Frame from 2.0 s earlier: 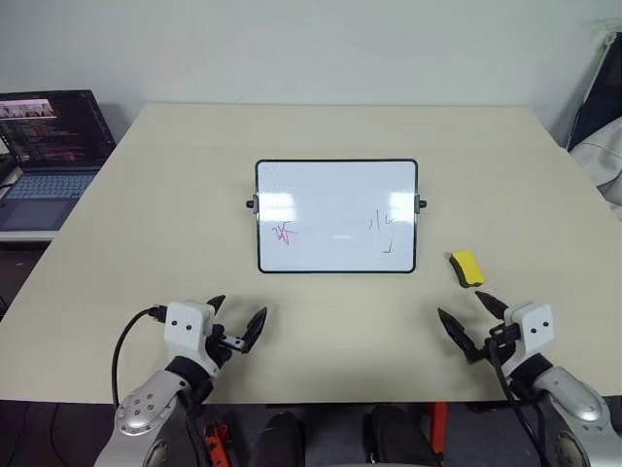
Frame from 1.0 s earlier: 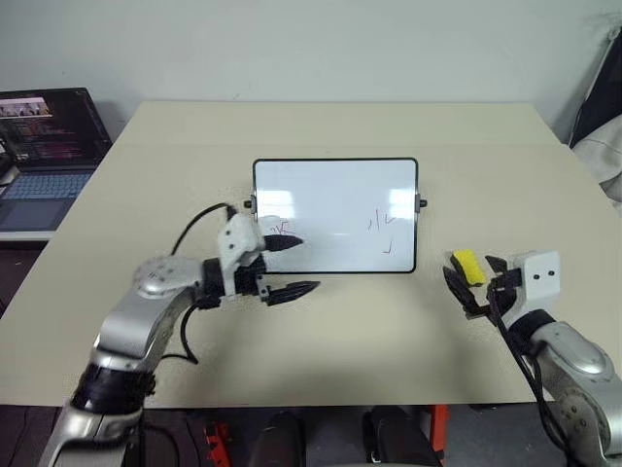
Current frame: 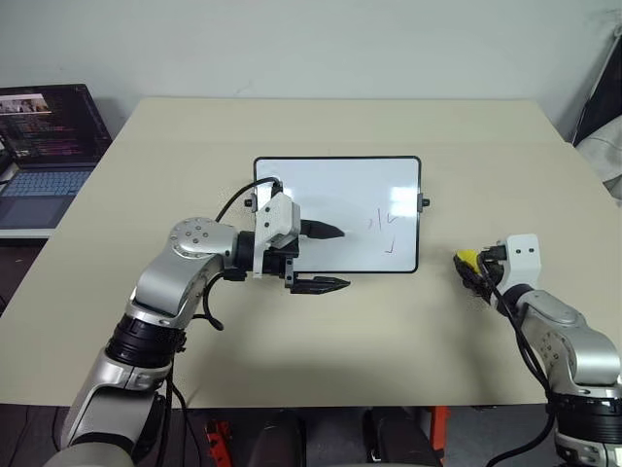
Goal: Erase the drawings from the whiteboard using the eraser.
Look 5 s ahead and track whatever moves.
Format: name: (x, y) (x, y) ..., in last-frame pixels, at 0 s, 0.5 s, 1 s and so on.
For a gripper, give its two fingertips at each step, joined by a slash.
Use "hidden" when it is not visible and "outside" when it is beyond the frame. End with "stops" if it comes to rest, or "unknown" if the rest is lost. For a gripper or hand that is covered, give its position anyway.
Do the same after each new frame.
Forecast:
yellow and black eraser: (471, 268) (459, 270) (400, 223) (393, 215) (398, 215) (398, 224) (385, 228) (403, 215) (409, 218) (424, 295) (421, 270)
left gripper: (345, 234)/(351, 283) (299, 241)/(320, 279) (303, 234)/(326, 269) (311, 237)/(334, 272) (314, 241)/(336, 277) (315, 245)/(336, 281) (312, 251)/(333, 286) (313, 251)/(334, 287) (305, 248)/(328, 283) (302, 262)/(322, 302) (307, 274)/(323, 316)
right gripper: (475, 256)/(454, 256) (460, 260)/(438, 262) (401, 210)/(384, 223) (395, 202)/(378, 216) (401, 203)/(385, 217) (400, 213)/(386, 227) (388, 216)/(374, 232) (406, 203)/(392, 217) (410, 204)/(392, 218) (417, 279)/(398, 294) (416, 255)/(401, 270)

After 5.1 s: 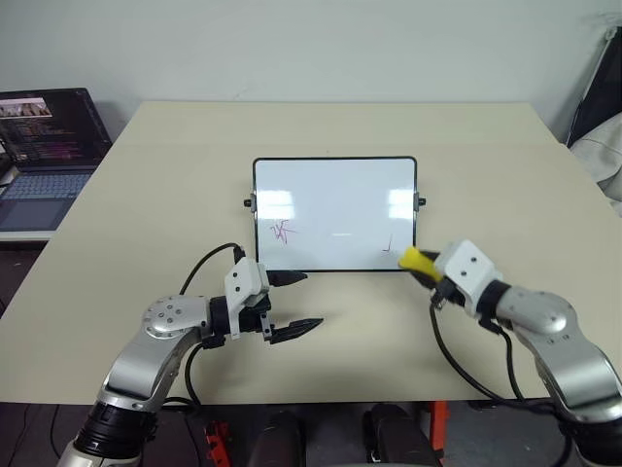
yellow and black eraser: (421, 266) (413, 238) (402, 233) (398, 235) (391, 242) (378, 263) (355, 257) (317, 234) (288, 225) (279, 223) (276, 220)
left gripper: (308, 276)/(324, 319) (311, 274)/(326, 318) (311, 270)/(327, 314) (304, 265)/(322, 306) (284, 263)/(307, 298) (225, 272)/(259, 296) (212, 266)/(249, 288) (219, 261)/(253, 285) (230, 264)/(261, 291) (238, 262)/(268, 290) (241, 263)/(271, 291)
right gripper: (416, 250)/(401, 266) (413, 224)/(399, 241) (404, 220)/(392, 236) (398, 220)/(383, 235) (390, 226)/(373, 241) (372, 248)/(358, 268) (350, 243)/(337, 263) (313, 221)/(307, 242) (286, 212)/(283, 234) (276, 210)/(274, 233) (272, 208)/(271, 231)

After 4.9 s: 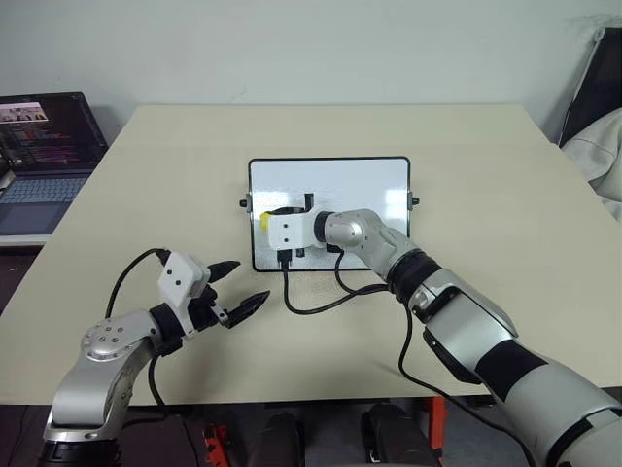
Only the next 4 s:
yellow and black eraser: (274, 223) (285, 209) (291, 240) (302, 225) (334, 235) (410, 236) (463, 259) (468, 255) (464, 254)
left gripper: (241, 263)/(270, 291) (243, 263)/(272, 292) (249, 261)/(278, 290) (253, 262)/(280, 291) (271, 251)/(297, 284) (332, 235)/(351, 276) (391, 238)/(400, 285) (382, 236)/(394, 281) (352, 235)/(370, 276)
right gripper: (270, 211)/(269, 233) (279, 197)/(279, 220) (286, 228)/(285, 250) (297, 214)/(296, 235) (331, 223)/(323, 240) (409, 223)/(391, 233) (464, 246)/(447, 251) (478, 233)/(449, 235) (482, 219)/(437, 222)

